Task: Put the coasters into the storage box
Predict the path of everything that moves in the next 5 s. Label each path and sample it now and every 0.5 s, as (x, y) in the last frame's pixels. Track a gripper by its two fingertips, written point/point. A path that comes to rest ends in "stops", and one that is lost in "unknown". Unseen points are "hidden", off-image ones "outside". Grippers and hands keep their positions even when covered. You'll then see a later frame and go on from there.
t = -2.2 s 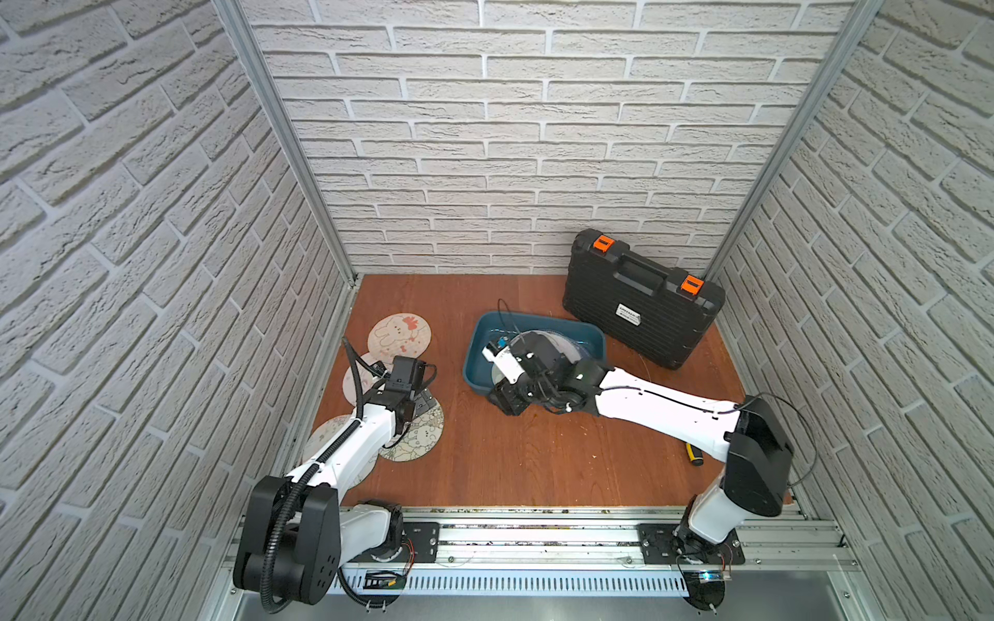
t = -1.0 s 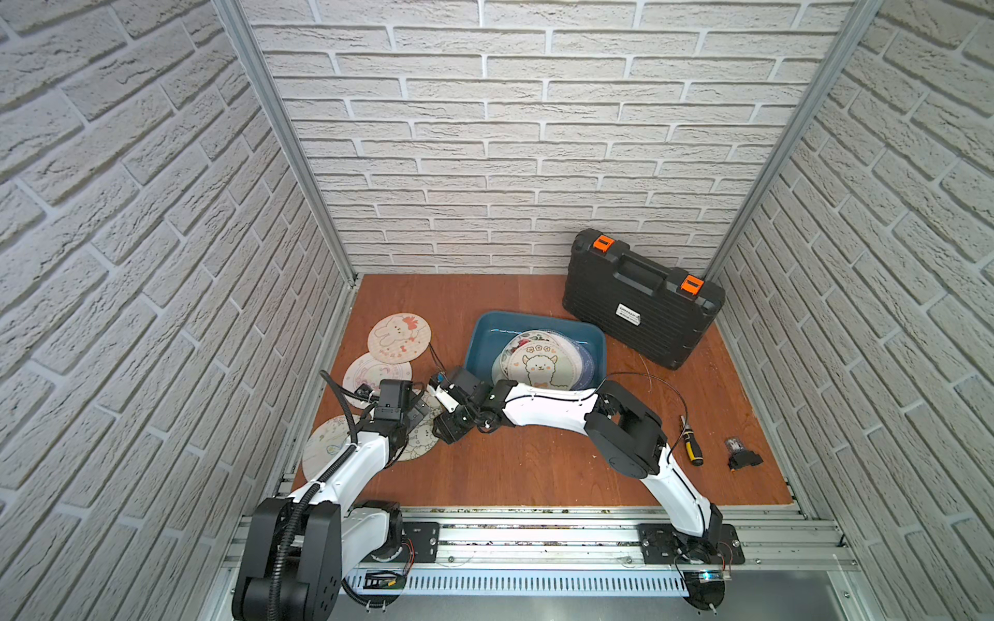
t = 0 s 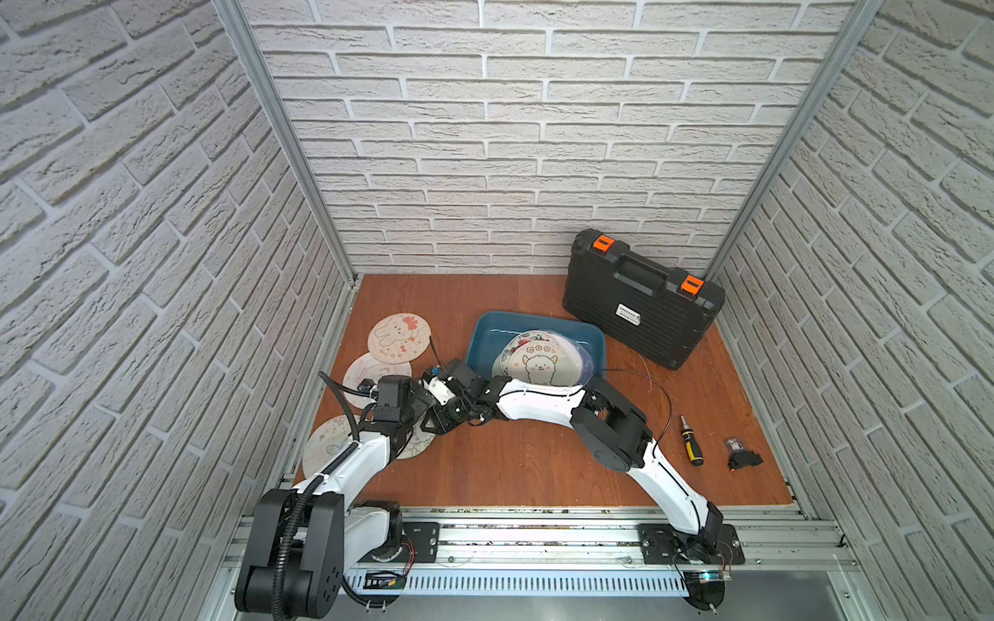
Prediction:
green floral coaster: (405, 427) (408, 425) (430, 419) (460, 362) (503, 360) (538, 359) stops
left gripper: (424, 408)/(415, 421) (426, 407)/(416, 419) (433, 397)/(424, 410) (427, 402)/(418, 415) (427, 400)/(418, 413) (427, 399)/(418, 411) (426, 400)/(417, 413) (422, 401)/(413, 413) (414, 404)/(402, 419) (405, 409)/(389, 427) (398, 414)/(378, 435)
right gripper: (422, 421)/(432, 433) (427, 424)/(433, 430) (449, 419)/(455, 425) (477, 373)/(481, 379) (514, 365)/(517, 372) (544, 361)/(546, 369) (548, 363)/(550, 377) (547, 357)/(551, 374) (534, 363)/(542, 380) (519, 373)/(530, 390) (506, 380)/(520, 397)

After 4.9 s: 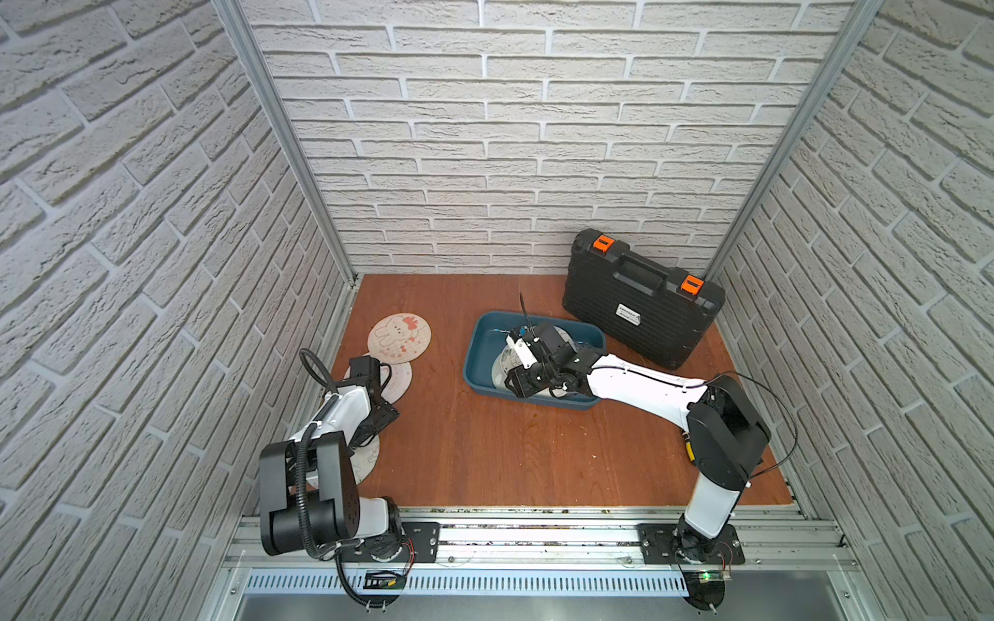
cream patterned coaster: (345, 452) (345, 452) (345, 452) (357, 447) (380, 421) (400, 398) (416, 387) (423, 383) (432, 381) (473, 358) (517, 345)
left gripper: (398, 413)/(379, 433) (396, 416)/(374, 442) (393, 418)/(368, 452) (403, 417)/(382, 444) (425, 399)/(417, 407) (442, 387)/(436, 394) (450, 379)/(444, 387) (451, 375)/(446, 383) (450, 372)/(444, 383) stops
right gripper: (506, 380)/(520, 397) (507, 381)/(521, 398) (508, 382)/(522, 399) (508, 382)/(522, 399) (496, 386)/(513, 403) (467, 401)/(488, 415) (449, 405)/(470, 420) (442, 397)/(461, 414) (448, 389)/(460, 404) (478, 360)/(484, 368) (515, 340)/(520, 348)

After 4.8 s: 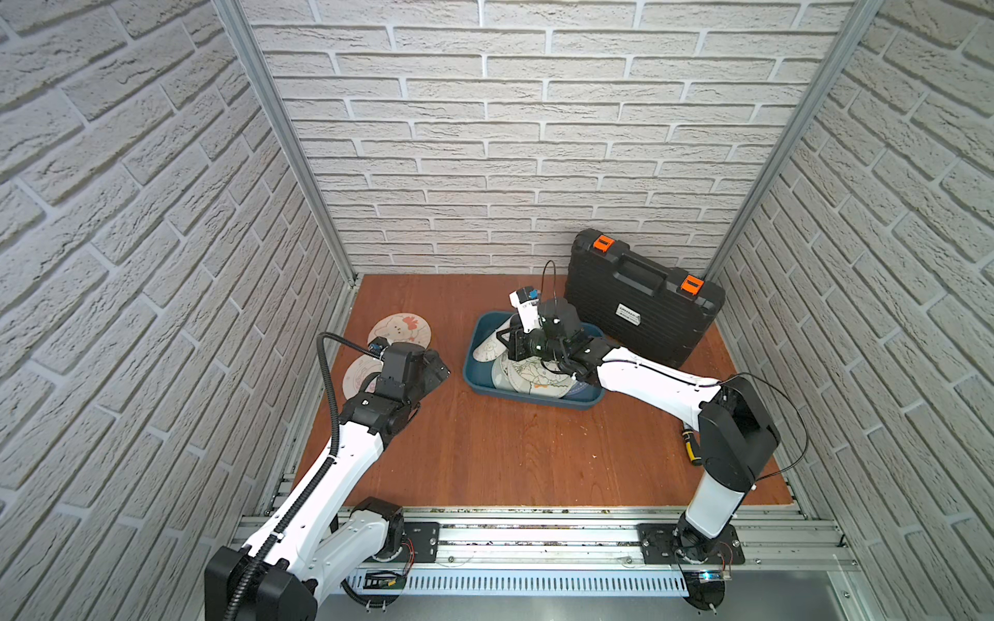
cream patterned coaster: (500, 340) (532, 350) (536, 357) stops
left gripper: (444, 363)/(441, 382) (451, 368)/(444, 385) (451, 371)/(443, 386) (446, 369)/(437, 384) (432, 370)/(420, 383) (411, 357)/(396, 371) (408, 338)/(391, 354) (408, 333)/(390, 348) (408, 334)/(391, 348) (412, 330)/(398, 342) (416, 325)/(404, 336)
right gripper: (503, 338)/(508, 346) (528, 345)/(533, 353) (552, 364)/(554, 376) (560, 357)/(564, 374) (544, 362)/(554, 380) (518, 379)/(533, 394) (508, 385)/(524, 400) (506, 389)/(522, 405) (503, 390)/(520, 405) stops

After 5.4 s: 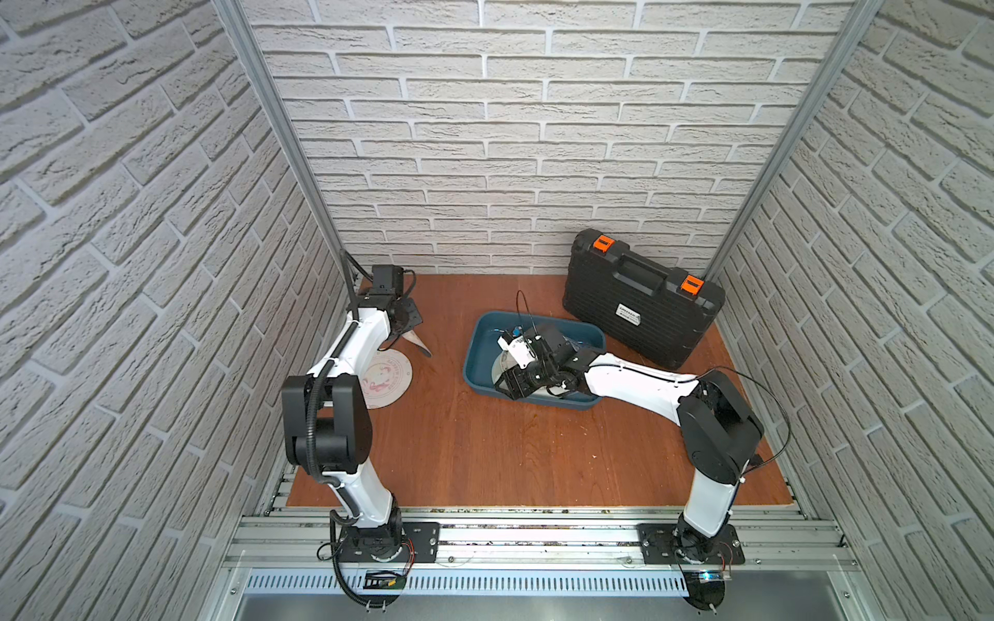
peach coaster with orange flowers: (407, 335) (427, 341) (446, 345) (461, 349) (483, 330) (534, 311) (566, 322) (563, 346) (555, 356) stops
left gripper: (419, 321)/(410, 331) (439, 331)/(431, 340) (456, 338)/(451, 346) (463, 337)/(458, 349) (465, 330)/(465, 348) (460, 333)/(463, 354) (457, 334)/(462, 357) (457, 335)/(461, 357) (457, 335)/(461, 358) (457, 335)/(461, 359) (441, 345)/(441, 365)
right gripper: (497, 385)/(514, 399) (475, 382)/(494, 399) (460, 371)/(479, 391) (466, 362)/(477, 377) (488, 353)/(494, 362) (535, 337)/(540, 338) (556, 329)/(563, 327) (543, 355)/(550, 362) (529, 362)/(538, 377) (521, 361)/(530, 380) (518, 361)/(528, 380)

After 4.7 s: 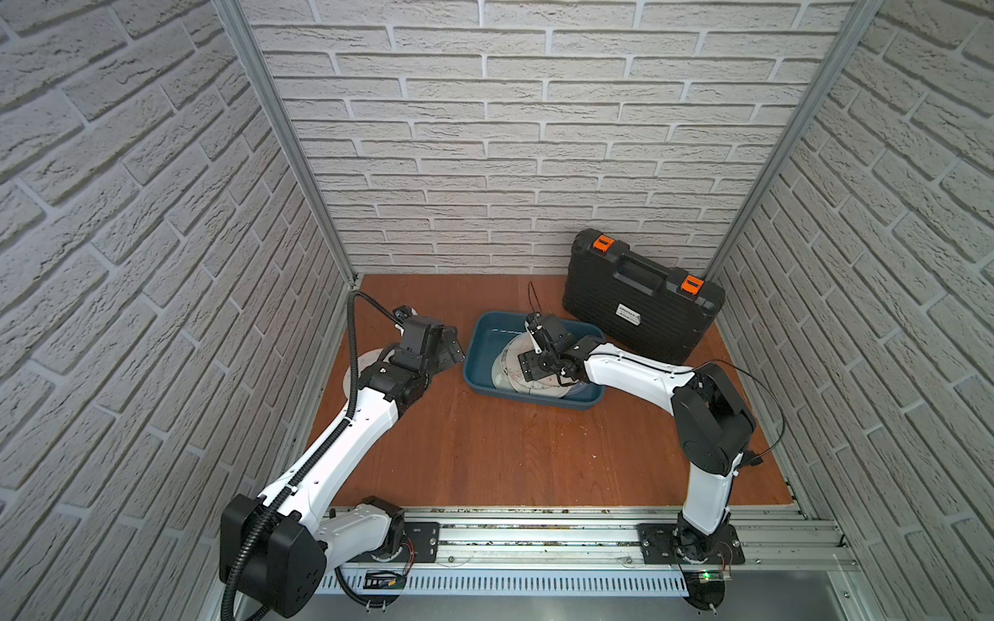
pale pink coaster: (377, 379) (377, 379) (377, 379) (377, 379) (377, 379) (377, 379) (377, 379) (374, 379) (395, 376) (416, 357) (435, 352)
left gripper: (457, 335)/(461, 359) (433, 349)/(431, 368) (417, 360)/(406, 375) (420, 358)/(404, 372) (423, 358)/(404, 370) (422, 360)/(403, 372) (419, 362)/(403, 372) (416, 363)/(405, 371) (430, 363)/(422, 371) (436, 362)/(430, 368) (449, 356)/(443, 363)
right gripper: (519, 360)/(528, 380) (518, 361)/(528, 380) (508, 368)/(522, 385) (473, 398)/(494, 414) (470, 406)/(490, 421) (477, 399)/(495, 415) (479, 397)/(496, 415) (480, 397)/(497, 415) (483, 396)/(499, 413) (480, 383)/(497, 399) (449, 394)/(474, 411)

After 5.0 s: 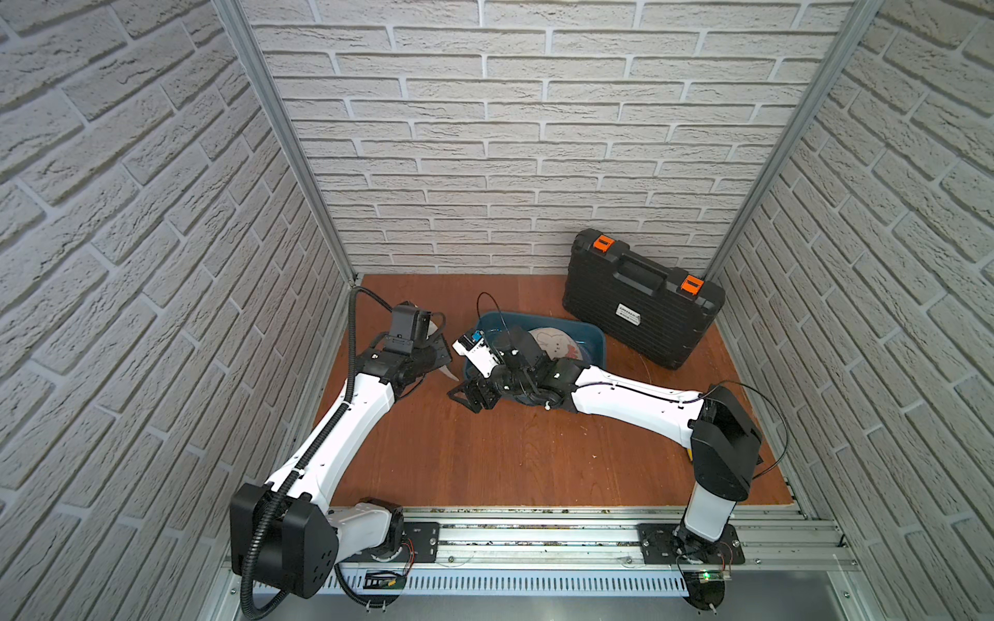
pale pink coaster: (435, 352) (445, 348) (450, 348) (460, 350) (498, 342) (525, 339) (534, 345) stops
left gripper: (449, 356)/(443, 363) (457, 355)/(451, 363) (458, 353)/(452, 363) (461, 346)/(458, 363) (460, 338)/(464, 362) (456, 342)/(461, 365) (454, 342)/(461, 367) (451, 347)/(457, 370) (443, 354)/(451, 375) (438, 359)/(446, 379) (422, 369)/(424, 391)
right gripper: (449, 394)/(474, 411) (452, 378)/(473, 398) (461, 369)/(477, 392) (470, 368)/(479, 382) (500, 349)/(506, 359) (525, 343)/(529, 352) (542, 358)/(544, 368) (545, 361)/(546, 376) (549, 363)/(553, 383) (550, 363)/(554, 383) (594, 356)/(597, 379)

